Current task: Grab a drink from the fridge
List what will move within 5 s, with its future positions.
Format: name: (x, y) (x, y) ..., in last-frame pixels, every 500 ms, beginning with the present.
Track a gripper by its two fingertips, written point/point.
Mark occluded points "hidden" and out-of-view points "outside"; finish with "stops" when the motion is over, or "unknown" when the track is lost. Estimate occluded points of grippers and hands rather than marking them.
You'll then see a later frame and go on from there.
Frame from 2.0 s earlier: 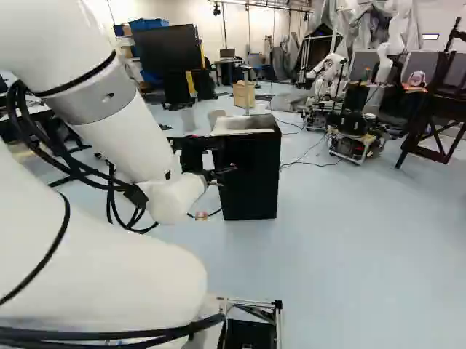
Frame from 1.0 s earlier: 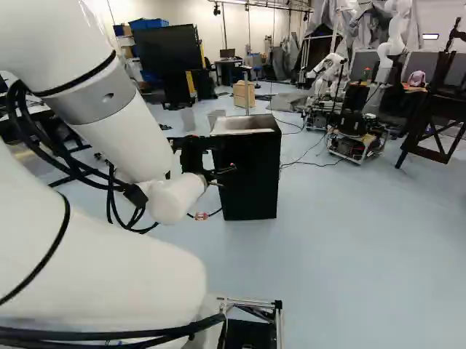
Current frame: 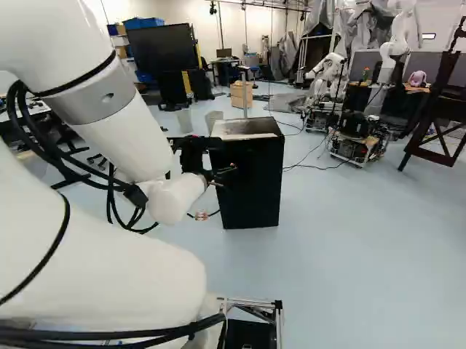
black mini fridge door: (249, 183) (255, 188) (262, 192) (268, 197) stops
black gripper with orange fingertips: (195, 160)/(235, 167) (195, 160)/(235, 167) (195, 160)/(235, 167) (195, 160)/(235, 167) (195, 160)/(235, 167) (195, 160)/(235, 167) (194, 158)/(234, 165) (195, 152)/(232, 161) (195, 149)/(230, 161) (198, 152)/(229, 164) (201, 155)/(228, 167)

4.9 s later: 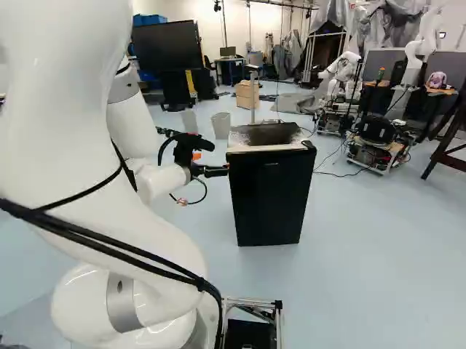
black gripper with orange fingertips: (200, 155)/(229, 167) (202, 157)/(228, 170) (204, 159)/(228, 172) (206, 159)/(228, 172) (210, 157)/(231, 169) (215, 155)/(234, 168) (220, 155)/(239, 167) (224, 154)/(242, 167) (226, 153)/(245, 167) (227, 154)/(247, 168) (229, 156)/(248, 170)

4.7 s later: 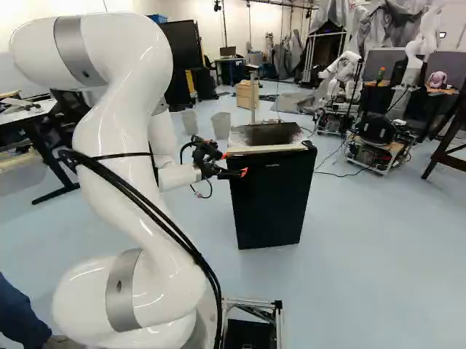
black mini fridge door: (271, 198) (271, 202) (272, 205) (272, 205) (272, 206) (273, 207) (275, 209) (276, 211) (279, 214) (283, 218) (287, 222)
black gripper with orange fingertips: (228, 154)/(248, 169) (230, 157)/(249, 171) (231, 159)/(250, 174) (232, 163)/(252, 178) (234, 167)/(254, 183) (237, 170)/(258, 188) (241, 174)/(262, 194) (245, 178)/(267, 200) (254, 183)/(273, 208) (264, 189)/(281, 216) (275, 195)/(289, 226)

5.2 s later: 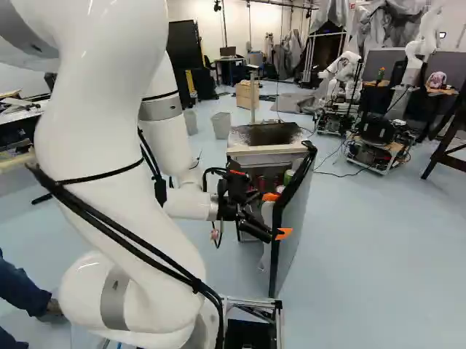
black mini fridge door: (289, 223) (294, 225) (301, 228) (306, 229) (313, 230) (320, 230) (327, 230) (333, 229) (336, 228) (339, 227) (342, 225)
black gripper with orange fingertips: (280, 197)/(293, 230) (292, 201)/(300, 238) (304, 204)/(309, 243) (316, 204)/(319, 243) (328, 204)/(330, 244) (341, 204)/(339, 244) (353, 204)/(350, 244) (365, 203)/(361, 242) (371, 202)/(368, 241) (378, 200)/(375, 240) (384, 199)/(382, 239)

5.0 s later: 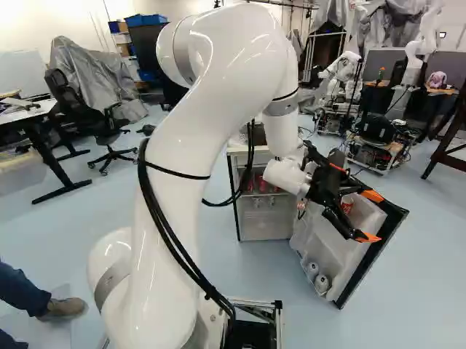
black gripper with orange fingertips: (384, 199)/(382, 239) (360, 190)/(369, 226) (333, 182)/(354, 213) (300, 174)/(332, 203) (280, 174)/(312, 193) (264, 173)/(297, 182) (255, 175)/(287, 182) (246, 177)/(277, 182) (245, 179)/(276, 184) (245, 180)/(275, 185) (248, 181)/(277, 185)

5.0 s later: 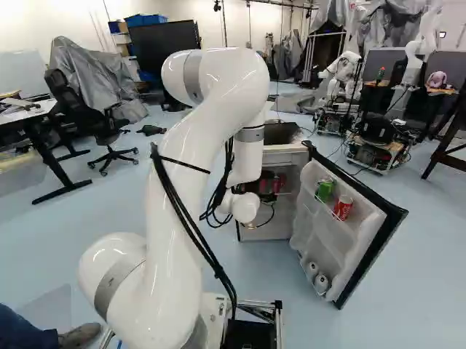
black gripper with orange fingertips: (248, 181)/(277, 185) (253, 182)/(279, 186) (257, 182)/(282, 187) (261, 182)/(285, 186) (263, 180)/(287, 184) (265, 178)/(289, 182) (267, 177)/(290, 180) (268, 175)/(291, 178) (268, 175)/(291, 177) (271, 174)/(288, 176) (274, 174)/(285, 176)

